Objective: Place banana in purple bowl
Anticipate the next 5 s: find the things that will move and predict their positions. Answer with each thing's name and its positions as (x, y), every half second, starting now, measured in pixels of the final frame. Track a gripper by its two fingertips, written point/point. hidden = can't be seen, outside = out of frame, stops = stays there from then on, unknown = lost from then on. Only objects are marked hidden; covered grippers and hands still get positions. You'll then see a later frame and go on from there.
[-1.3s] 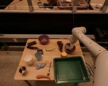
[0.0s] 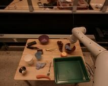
yellow banana: (52, 50) (52, 50) (52, 50) (52, 50) (52, 50) (52, 50) (52, 50) (52, 50) (52, 50) (51, 49) (51, 44)
robot's right gripper: (70, 48)/(67, 40) (70, 48)/(67, 40) (68, 47)/(65, 39) (59, 49)/(55, 41) (53, 51)/(49, 44) (52, 51)/(47, 44) (51, 52)/(46, 45) (50, 52)/(46, 45) (50, 51)/(47, 46) (49, 49)/(48, 48) (49, 45)/(48, 44)

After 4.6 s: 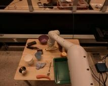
yellow banana: (51, 49) (51, 43) (46, 38) (41, 38) (39, 37) (39, 35) (39, 34) (41, 34) (43, 34) (43, 35) (44, 36)
robot's right gripper: (49, 49)/(48, 48) (48, 44)/(48, 43) (45, 38)/(45, 37) (39, 38)/(39, 37) (38, 36)/(38, 36) (36, 34)/(36, 33) (37, 33)/(36, 33) (38, 32)/(38, 32) (40, 34)/(40, 33) (42, 38)/(40, 31) (43, 38)/(40, 31)

